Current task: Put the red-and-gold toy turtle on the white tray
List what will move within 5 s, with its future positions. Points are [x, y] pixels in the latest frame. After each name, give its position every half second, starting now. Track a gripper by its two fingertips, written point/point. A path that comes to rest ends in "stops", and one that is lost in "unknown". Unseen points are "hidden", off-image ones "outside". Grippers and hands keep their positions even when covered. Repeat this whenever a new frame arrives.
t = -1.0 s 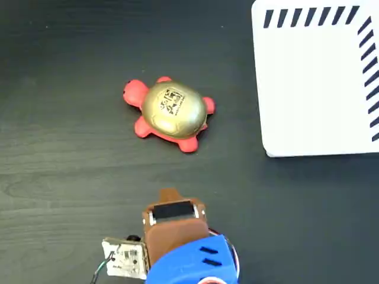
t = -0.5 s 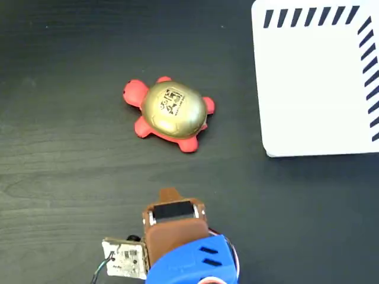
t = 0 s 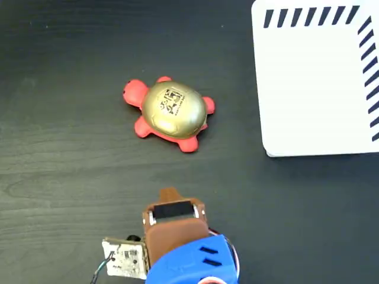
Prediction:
robot gripper: [168, 189]/[170, 195] [168, 189]/[170, 195] [170, 186]/[172, 191] [177, 162]/[177, 169] [178, 122]/[177, 132] [173, 103]/[168, 127] [174, 94]/[164, 137] [170, 88]/[157, 140] [172, 85]/[158, 141] [174, 87]/[161, 139] [174, 92]/[164, 135]

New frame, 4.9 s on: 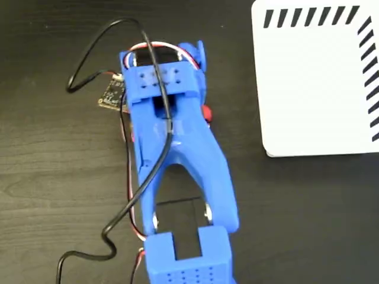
red-and-gold toy turtle: [168, 116] [169, 114] [181, 99] [239, 87] [297, 76] [327, 65] [325, 61] [322, 76] [322, 81] stops
robot gripper: [174, 92]/[163, 135] [175, 92]/[165, 132] [187, 77]/[176, 119] [247, 67]/[233, 107] [307, 57]/[289, 95] [338, 46]/[318, 84] [336, 41]/[315, 83] [334, 40]/[310, 93] [333, 42]/[309, 97] [271, 50]/[255, 91] [168, 62]/[166, 80]

